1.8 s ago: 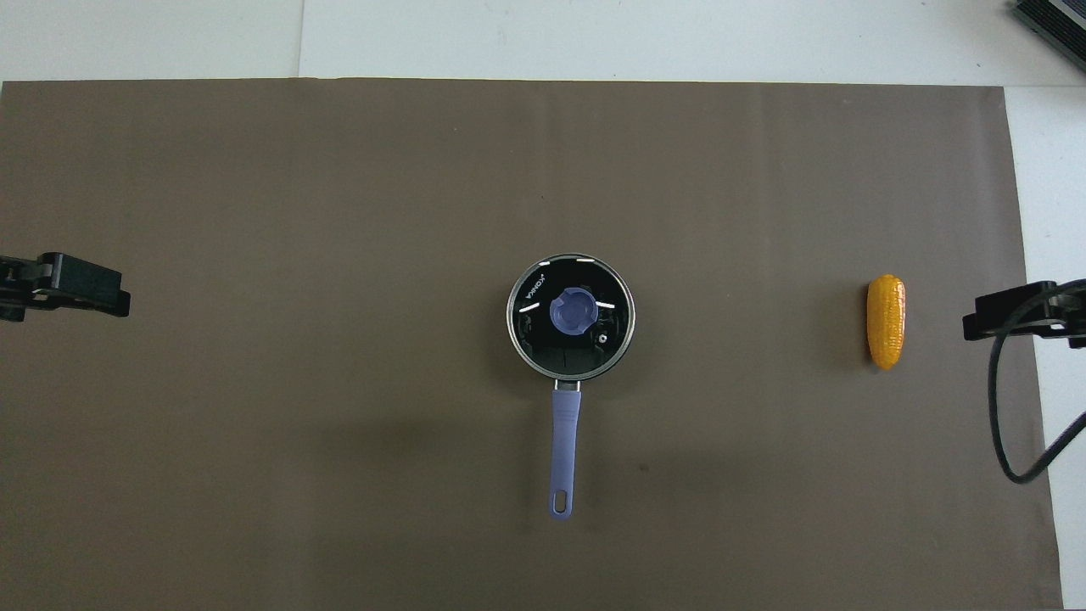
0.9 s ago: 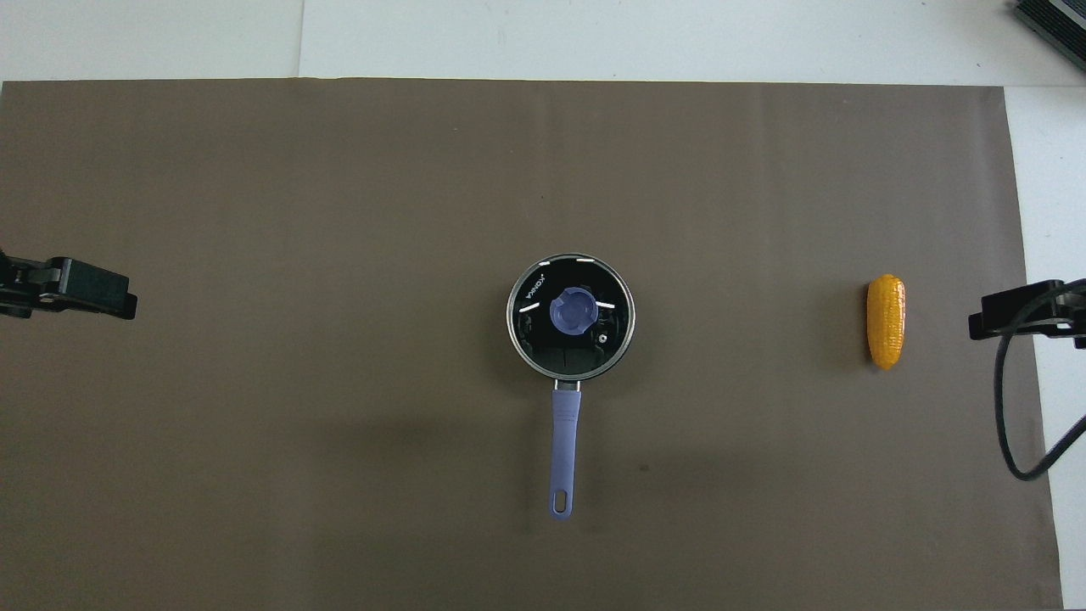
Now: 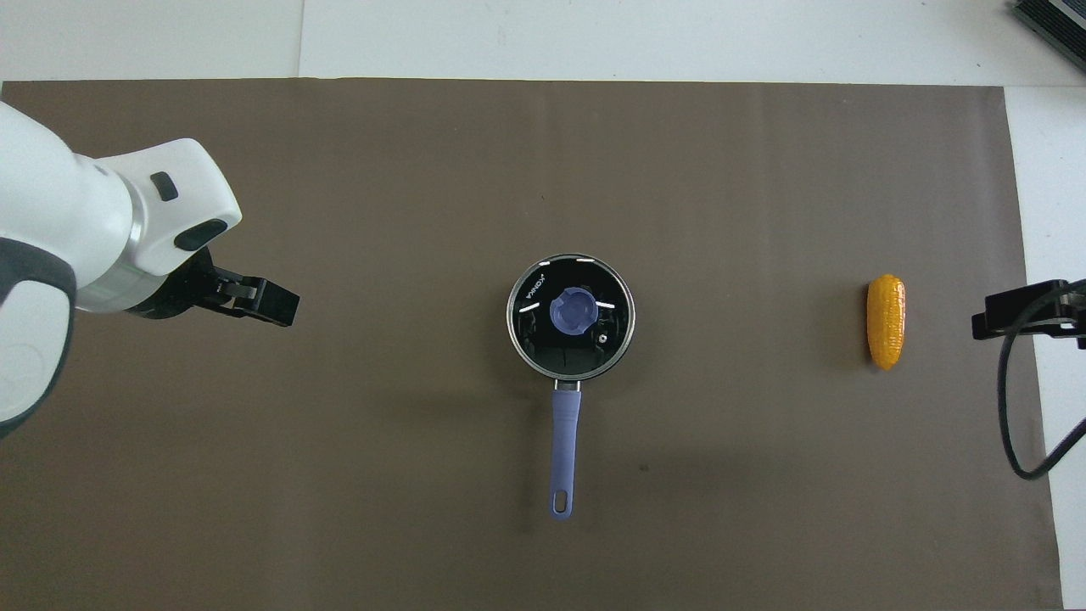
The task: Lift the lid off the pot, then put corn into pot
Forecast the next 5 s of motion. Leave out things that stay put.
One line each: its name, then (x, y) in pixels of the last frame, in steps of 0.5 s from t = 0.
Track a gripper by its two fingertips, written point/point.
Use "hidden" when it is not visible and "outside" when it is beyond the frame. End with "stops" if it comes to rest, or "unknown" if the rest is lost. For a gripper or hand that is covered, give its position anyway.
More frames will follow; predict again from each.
robot's left gripper: (279, 313)/(193, 296) (353, 307)/(271, 289) (418, 304)/(341, 295) (499, 313)/(426, 311) (561, 320)/(490, 322) (582, 317)/(512, 323) (607, 306)/(539, 313) (604, 303)/(538, 309) (605, 304)/(541, 310) (600, 303)/(546, 308) (595, 303)/(550, 308)
robot's right gripper: (1080, 337)/(981, 328) (1080, 337)/(982, 328) (1074, 337)/(975, 329) (1078, 326)/(980, 318) (1072, 330)/(975, 322) (1071, 331)/(974, 322) (995, 285)/(915, 286) (941, 270)/(875, 269) (930, 297)/(869, 292) (919, 315)/(861, 309) (909, 312)/(853, 307)

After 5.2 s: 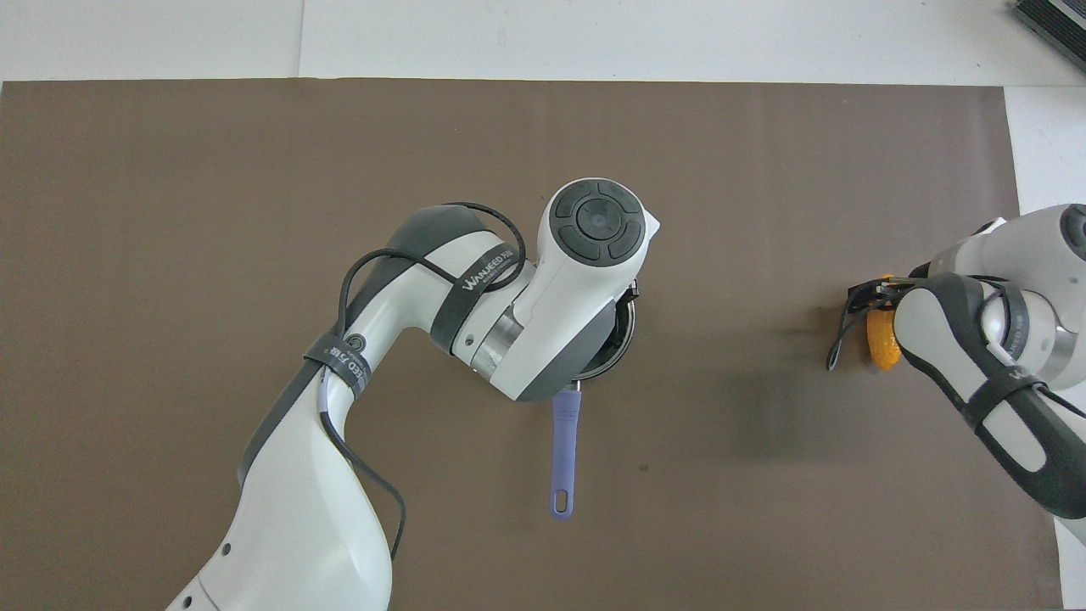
glass lid with blue knob: (570, 316) (549, 305) (436, 273) (320, 283) (233, 315) (211, 345) (223, 350) stops
yellow corn cob: (884, 321) (883, 321) (896, 304) (892, 295) (850, 270) (754, 276) (647, 293) (584, 308) (572, 317) stops
robot's left gripper: (593, 302)/(548, 307) (567, 285)/(518, 292) (455, 254)/(404, 257) (335, 267)/(284, 266) (246, 302)/(198, 298) (221, 334)/(175, 331) (234, 342)/(191, 340) (235, 340)/(192, 338) (240, 338)/(185, 335) (230, 311)/(165, 307) (179, 279)/(102, 275)
robot's right gripper: (909, 312)/(853, 307) (889, 310)/(865, 309) (902, 293)/(877, 292) (899, 282)/(873, 281) (860, 257)/(832, 257) (764, 268)/(735, 267) (662, 286)/(633, 280) (595, 291)/(568, 286) (583, 307)/(556, 303) stops

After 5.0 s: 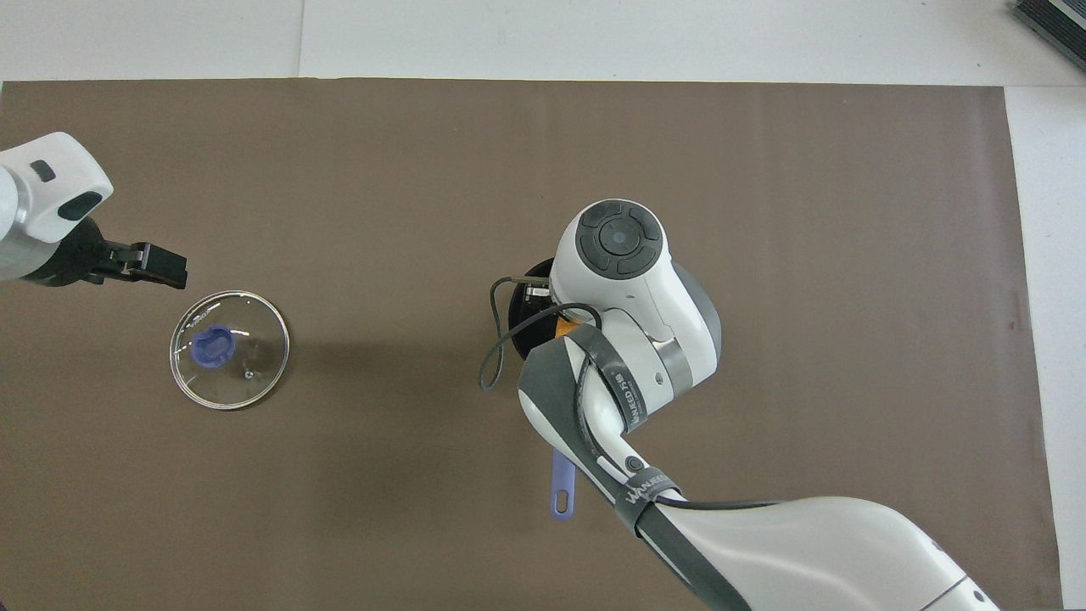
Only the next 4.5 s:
robot's left gripper: (176, 277)/(98, 273) (130, 271)/(41, 267) (104, 299)/(7, 300) (80, 305)/outside (78, 305)/outside stops
robot's right gripper: (586, 314)/(560, 310) (588, 315)/(560, 310) (605, 315)/(544, 306) (636, 294)/(570, 280) (774, 277)/(696, 262) (951, 293)/(856, 283) (1035, 332)/(930, 318) (1045, 336)/(942, 327) (1080, 335)/(975, 329) (1084, 338)/(982, 331)

